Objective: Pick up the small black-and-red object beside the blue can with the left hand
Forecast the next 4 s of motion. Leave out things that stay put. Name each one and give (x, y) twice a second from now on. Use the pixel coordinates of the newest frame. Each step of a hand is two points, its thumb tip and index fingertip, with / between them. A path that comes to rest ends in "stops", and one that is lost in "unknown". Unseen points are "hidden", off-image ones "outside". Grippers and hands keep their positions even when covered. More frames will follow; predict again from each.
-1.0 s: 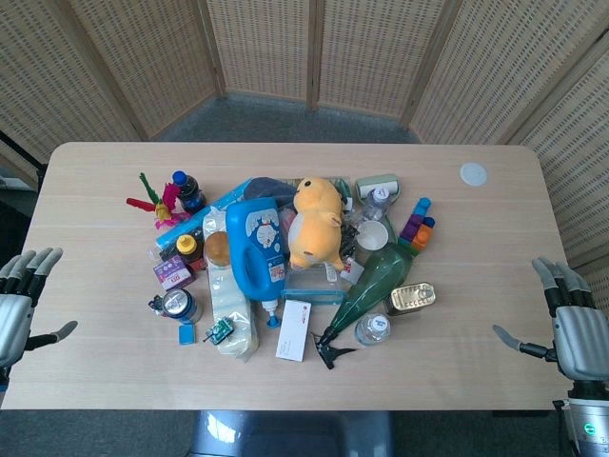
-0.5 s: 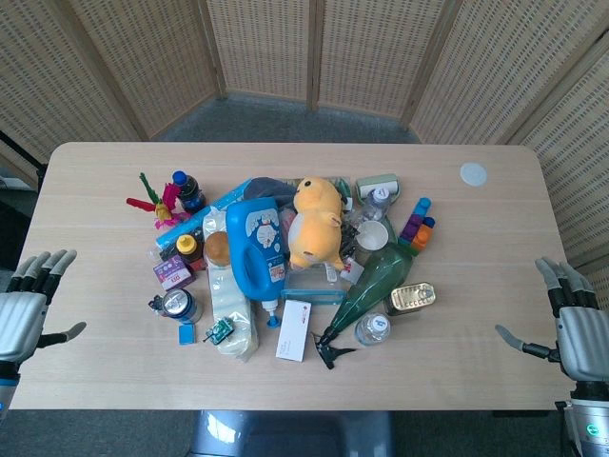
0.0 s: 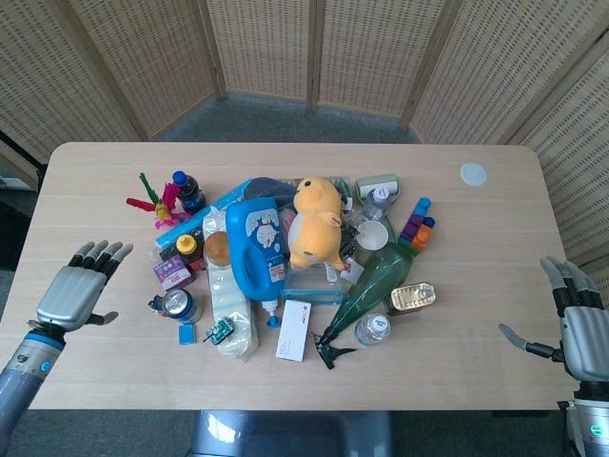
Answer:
small black-and-red object: (157, 305) (157, 305) (157, 305) (157, 305) (157, 305) (157, 305) hidden (161, 288) (154, 241)
left robot hand: (117, 313)/(131, 246) (132, 322)/(148, 275) (140, 320)/(152, 284) (153, 318)/(167, 283) (160, 319)/(173, 284) (159, 316)/(171, 286) (162, 315)/(172, 286) (157, 304)/(167, 273) (149, 257)/(158, 225)

